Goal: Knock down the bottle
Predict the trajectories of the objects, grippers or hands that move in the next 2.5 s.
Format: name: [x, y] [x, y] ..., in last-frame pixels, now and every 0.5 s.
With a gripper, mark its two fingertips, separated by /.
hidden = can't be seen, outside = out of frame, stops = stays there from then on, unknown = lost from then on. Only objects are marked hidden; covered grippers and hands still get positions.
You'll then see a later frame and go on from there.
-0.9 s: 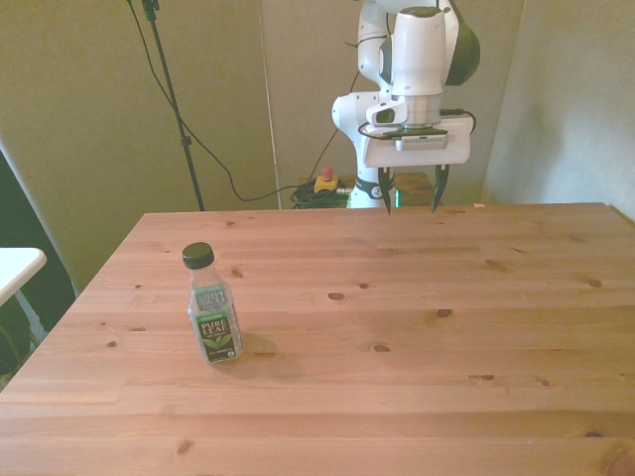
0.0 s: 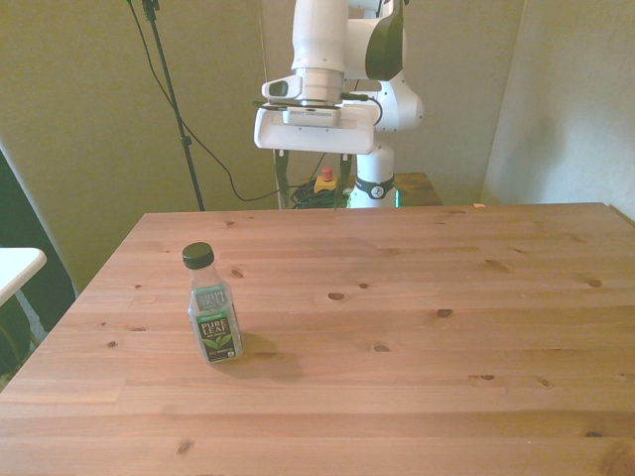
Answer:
robot gripper: [286, 208]/[335, 210] [251, 220]/[296, 223] [217, 231]/[258, 236] [197, 246]/[222, 250] [193, 258]/[201, 260] [195, 260]/[199, 261]

